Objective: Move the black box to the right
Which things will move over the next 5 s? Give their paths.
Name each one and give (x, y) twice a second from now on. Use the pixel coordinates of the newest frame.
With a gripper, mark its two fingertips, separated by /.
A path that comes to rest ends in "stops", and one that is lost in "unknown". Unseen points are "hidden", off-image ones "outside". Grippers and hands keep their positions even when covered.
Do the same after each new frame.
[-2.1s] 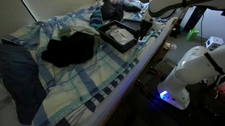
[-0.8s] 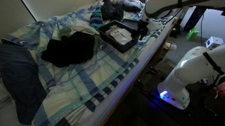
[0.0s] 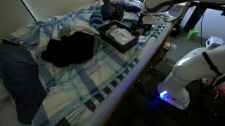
gripper: (142, 35)/(132, 35) (142, 35)/(132, 35) (143, 37)/(132, 35) (142, 41)/(132, 38) (140, 44)/(131, 41) (135, 43)/(132, 41) (134, 42)/(133, 41) (136, 40)/(134, 39) (137, 35)/(136, 34) stops

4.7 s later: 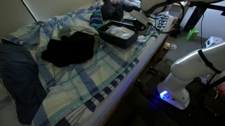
black plastic box with papers: (118, 34) (119, 35) (119, 35) (119, 35) (119, 35) (119, 35) (119, 35) (119, 34) (120, 32) (123, 29) (126, 24)
gripper: (137, 33)/(136, 32) (138, 35)/(133, 32) (140, 38)/(131, 34) (138, 42)/(131, 39) (135, 42)/(133, 41) (134, 42)/(134, 41) (134, 40)/(134, 39) (134, 38)/(134, 37) (135, 36)/(134, 36) (137, 33)/(137, 33) (140, 28)/(140, 28)

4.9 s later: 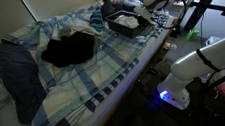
black plastic box with papers: (126, 24) (126, 23) (128, 22) (131, 23) (133, 23) (133, 23) (133, 24) (134, 23) stops
gripper: (140, 29)/(140, 29) (141, 26)/(141, 26) (143, 26)/(143, 25) (147, 24)/(146, 24) (149, 25)/(149, 25) (149, 26)/(148, 26) (149, 27)/(148, 27) (150, 25)/(149, 25) stops

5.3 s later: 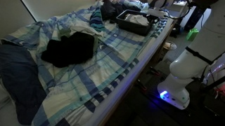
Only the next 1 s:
gripper: (151, 26)/(150, 25) (154, 23)/(148, 21) (157, 18)/(149, 15)

